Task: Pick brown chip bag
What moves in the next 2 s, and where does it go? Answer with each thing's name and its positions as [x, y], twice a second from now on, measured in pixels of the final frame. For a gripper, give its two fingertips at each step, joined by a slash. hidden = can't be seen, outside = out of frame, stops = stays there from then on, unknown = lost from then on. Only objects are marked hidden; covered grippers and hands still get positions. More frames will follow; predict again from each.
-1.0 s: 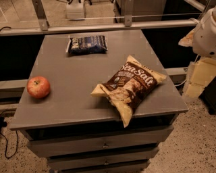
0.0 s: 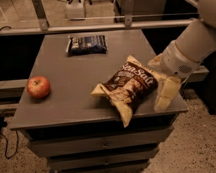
brown chip bag: [128, 88] [118, 89] [111, 88] [117, 74] [128, 47]
robot gripper: [148, 64]/[158, 110] [130, 70]/[136, 108] [122, 76]/[126, 101] [129, 65]/[132, 79] [143, 36]/[146, 49]

